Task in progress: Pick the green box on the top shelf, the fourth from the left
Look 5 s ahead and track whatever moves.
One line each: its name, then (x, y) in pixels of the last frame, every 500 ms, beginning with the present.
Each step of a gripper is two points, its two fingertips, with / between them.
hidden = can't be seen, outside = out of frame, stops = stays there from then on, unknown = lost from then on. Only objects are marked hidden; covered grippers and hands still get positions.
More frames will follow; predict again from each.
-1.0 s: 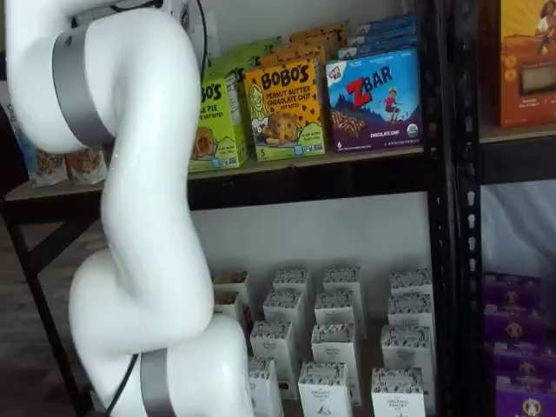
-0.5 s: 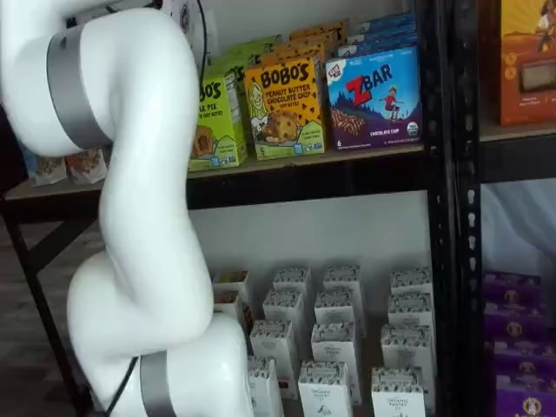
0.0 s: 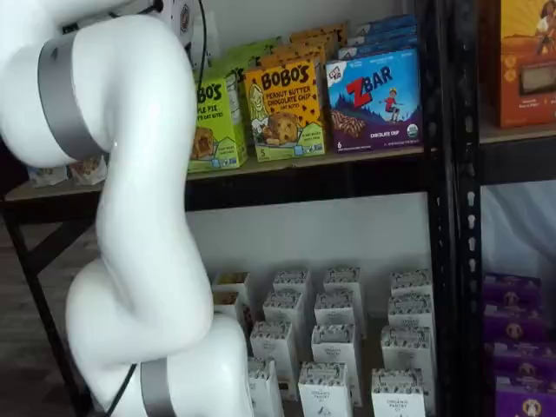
robot gripper: (139, 86)/(182, 79) (139, 84)/(182, 77) (141, 82)/(184, 75) (142, 80)/(186, 73) (144, 79)/(187, 72) (147, 81)/(190, 74) (150, 83)/(193, 76) (152, 86)/(195, 79) (154, 91)/(196, 84) (155, 95)/(195, 88) (157, 98)/(193, 92)

